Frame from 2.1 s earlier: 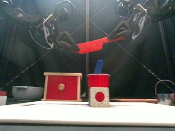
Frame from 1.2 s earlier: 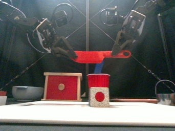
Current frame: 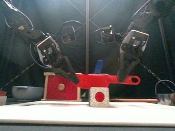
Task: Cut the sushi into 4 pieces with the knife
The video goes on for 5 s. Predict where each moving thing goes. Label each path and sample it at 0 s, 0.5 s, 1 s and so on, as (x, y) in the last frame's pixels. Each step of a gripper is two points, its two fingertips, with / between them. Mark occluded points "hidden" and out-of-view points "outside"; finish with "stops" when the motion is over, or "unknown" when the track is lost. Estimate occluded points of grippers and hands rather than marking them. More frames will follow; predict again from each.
red plastic knife: (103, 81) (103, 81) (103, 81) (105, 88) (106, 95) (104, 89) (102, 82) (103, 77) (104, 79) stops
robot's left gripper: (70, 77)/(70, 76) (69, 78)/(69, 78) (69, 78)/(68, 77) (68, 80)/(68, 79) (68, 94)/(67, 93) (69, 90)/(69, 90) (69, 75)/(69, 74) (67, 74)/(67, 73) stops
robot's right gripper: (123, 75)/(122, 75) (123, 74)/(122, 74) (124, 72)/(123, 73) (125, 76)/(125, 76) (128, 88)/(128, 88) (124, 87)/(124, 87) (121, 67)/(120, 68) (124, 69)/(123, 69) (124, 71)/(124, 72) (125, 71)/(124, 72) (126, 71)/(125, 72)

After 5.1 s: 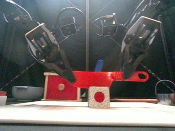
red plastic knife: (105, 79) (106, 91) (107, 95) (107, 95) (104, 94) (106, 87) (107, 80) (108, 79) (109, 87) (111, 96) (111, 96)
robot's left gripper: (66, 74)/(65, 73) (66, 87)/(65, 86) (64, 96)/(63, 96) (66, 95)/(65, 94) (68, 90)/(68, 90) (68, 67)/(67, 66) (67, 71)/(66, 70) (66, 74)/(65, 73) (65, 79)/(63, 78) (61, 98)/(60, 97) (61, 98)/(60, 97)
robot's right gripper: (126, 71)/(125, 72) (129, 82)/(129, 83) (129, 87)/(129, 88) (127, 87)/(127, 88) (125, 85)/(124, 86) (123, 64)/(123, 65) (128, 67)/(127, 68) (130, 70)/(130, 71) (131, 73)/(130, 74) (133, 86)/(132, 87) (133, 86)/(132, 87)

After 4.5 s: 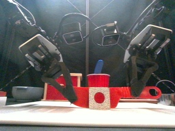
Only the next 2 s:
red plastic knife: (111, 96) (111, 96) (110, 96) (108, 96) (107, 95)
robot's left gripper: (61, 98)/(60, 97) (61, 98)/(60, 97) (64, 98)/(63, 98) (67, 97)/(66, 97) (70, 89)/(67, 88)
robot's right gripper: (133, 86)/(132, 87) (133, 86)/(132, 87) (131, 86)/(130, 87) (126, 86)/(125, 87) (124, 85)/(123, 85)

